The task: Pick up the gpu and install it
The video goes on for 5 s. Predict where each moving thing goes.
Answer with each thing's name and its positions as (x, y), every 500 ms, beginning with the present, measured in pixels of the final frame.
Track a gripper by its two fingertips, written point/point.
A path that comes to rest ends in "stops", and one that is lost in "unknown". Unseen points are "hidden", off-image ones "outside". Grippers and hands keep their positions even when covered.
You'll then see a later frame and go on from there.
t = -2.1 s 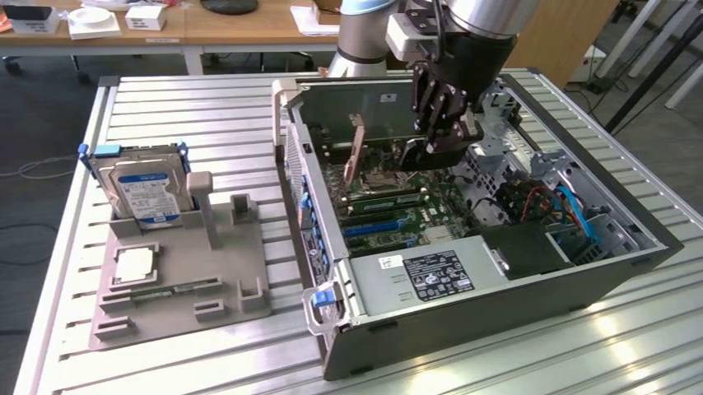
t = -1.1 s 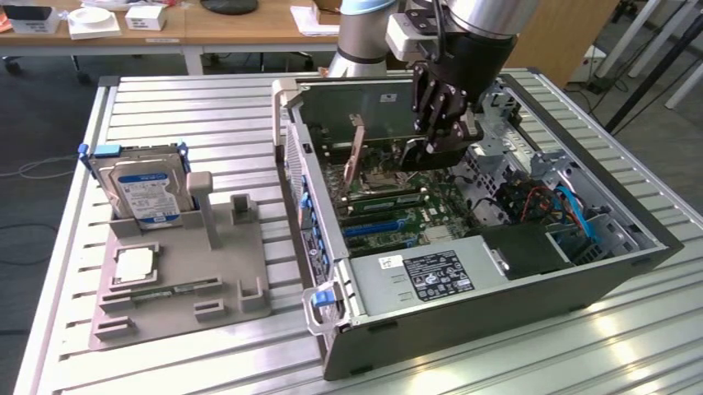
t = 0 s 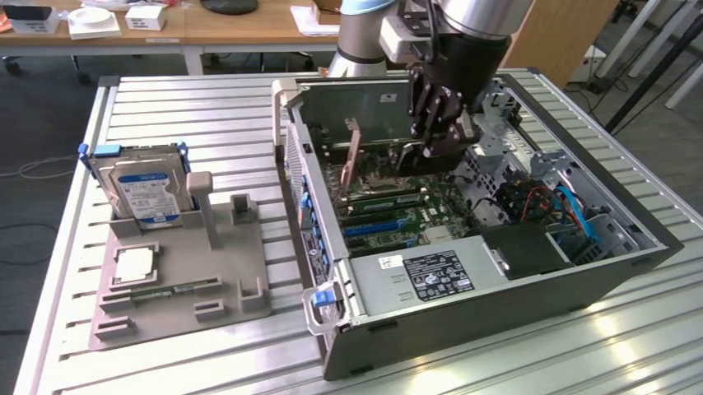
graphics card with metal bracket: (399, 162) (397, 166) (396, 169) (396, 171) (395, 173) (395, 175) (394, 177) (394, 182) (393, 186) (391, 189) (391, 191)
gripper: (415, 152)/(420, 162) (415, 156)/(420, 166) (414, 159)/(419, 169) (412, 158)/(417, 168) (412, 159)/(417, 168) (410, 161)/(415, 170) (410, 165)/(415, 175) (409, 169)/(414, 179) (408, 174)/(412, 184) (407, 178)/(411, 188) (405, 182)/(410, 192)

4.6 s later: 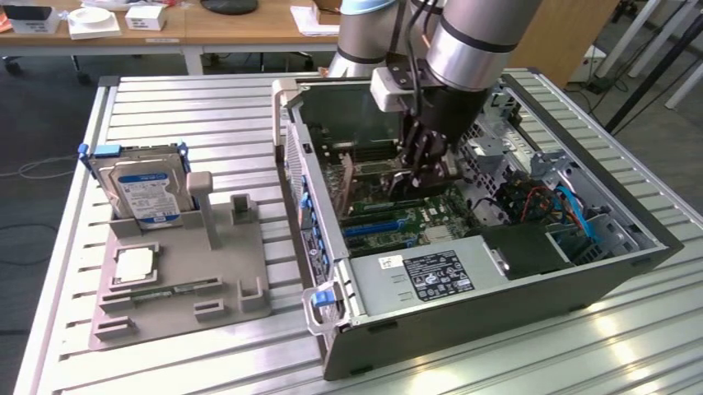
graphics card with metal bracket: (391, 190) (390, 192) (390, 193) (389, 195) (388, 197) (388, 198) (387, 198) stops
gripper: (406, 179)/(411, 189) (405, 183)/(410, 192) (404, 185)/(409, 194) (404, 187)/(408, 197) (403, 188)/(408, 198) (403, 188)/(408, 198) (402, 189)/(406, 198) (401, 190)/(405, 200) stops

